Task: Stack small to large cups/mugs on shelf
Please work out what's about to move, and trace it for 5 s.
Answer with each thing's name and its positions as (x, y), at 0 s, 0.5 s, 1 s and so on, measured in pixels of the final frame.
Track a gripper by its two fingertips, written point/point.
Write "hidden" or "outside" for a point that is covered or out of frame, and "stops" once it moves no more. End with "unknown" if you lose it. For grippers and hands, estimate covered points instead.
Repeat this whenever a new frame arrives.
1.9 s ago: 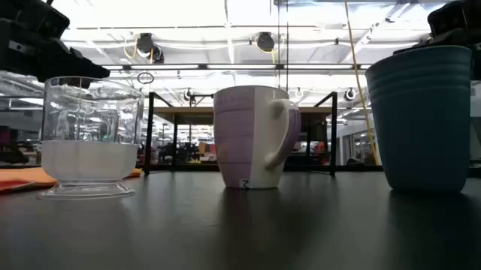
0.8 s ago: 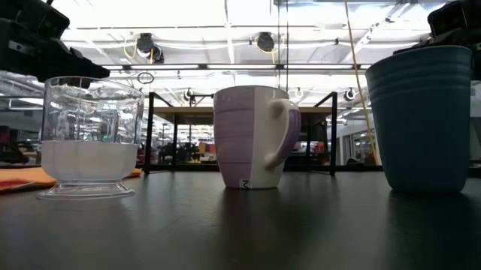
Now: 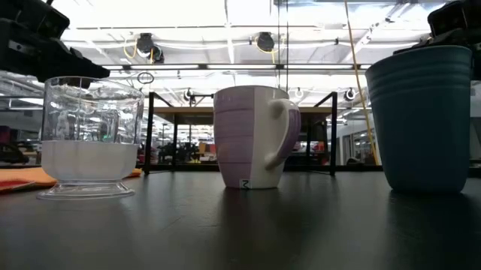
left gripper: (109, 73)/(106, 74) (109, 73)/(106, 74) (109, 73)/(106, 74) (109, 73)/(106, 74) (109, 73)/(106, 74) (109, 71)/(106, 73) (108, 63)/(105, 65) (104, 47)/(102, 50) (101, 31)/(98, 35) (104, 19)/(102, 23) outside

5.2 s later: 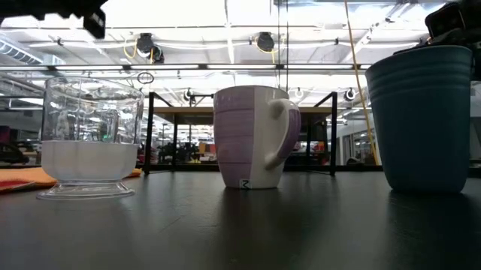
left gripper: outside outside outside outside outside outside outside (126, 0)/(125, 2) (139, 7)/(137, 11) (137, 18)/(136, 22) (127, 21)/(128, 24)

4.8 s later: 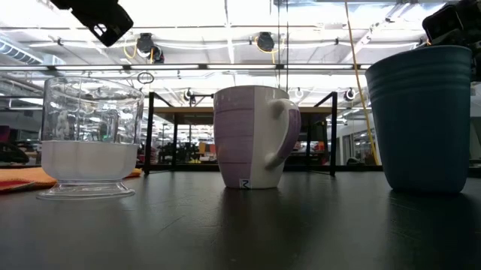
left gripper: (131, 21)/(130, 25) (121, 20)/(124, 22) (136, 30)/(140, 29) (119, 56)/(123, 54) (107, 70)/(113, 69) (109, 71)/(115, 71) (103, 59)/(116, 67) (95, 53)/(123, 73) (99, 54)/(134, 79) (96, 68)/(128, 93) (89, 95)/(121, 115)

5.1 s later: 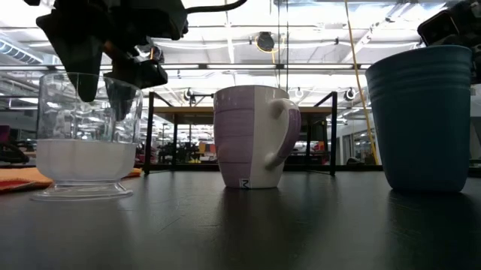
left gripper: (87, 100)/(120, 120) (107, 90)/(140, 110) (106, 78)/(145, 99) (105, 65)/(149, 87) (107, 77)/(153, 97) (102, 91)/(149, 110) (107, 91)/(151, 110) (117, 93)/(146, 105) (119, 117)/(144, 125) (122, 123)/(142, 128) (126, 123)/(139, 124)

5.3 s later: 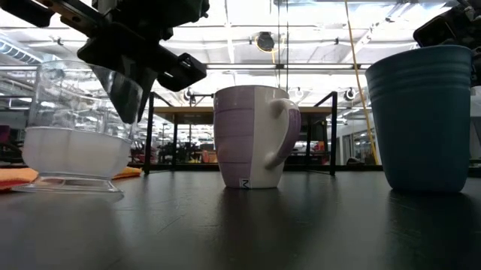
clear footed cup with frosted band: (80, 127) (80, 112) (80, 96) (102, 66) (123, 37) (133, 14) (128, 5) (125, 3) (118, 3) (91, 8) (65, 14)
left gripper: (128, 123)/(138, 122) (127, 106)/(136, 106) (125, 89)/(135, 89) (137, 60)/(146, 61) (149, 32)/(157, 33) (152, 9)/(160, 10) (147, 0)/(153, 0) outside outside outside (71, 9)/(76, 9)

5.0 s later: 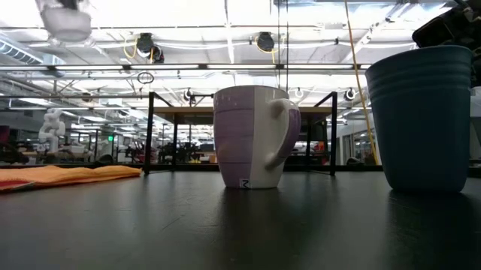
clear footed cup with frosted band: (65, 14) (53, 37) (54, 42) (64, 33) (77, 33) (87, 32) (126, 29) (146, 25) (167, 23) (182, 26) (184, 28)
left gripper: (71, 9)/(76, 9) (61, 33)/(67, 32) (61, 38)/(66, 36) (65, 27)/(71, 24) (76, 24)/(82, 20) (84, 23)/(90, 18) (125, 28)/(129, 25) (145, 24)/(147, 21) (165, 24)/(168, 21) (180, 29)/(183, 26) (182, 32)/(185, 29)

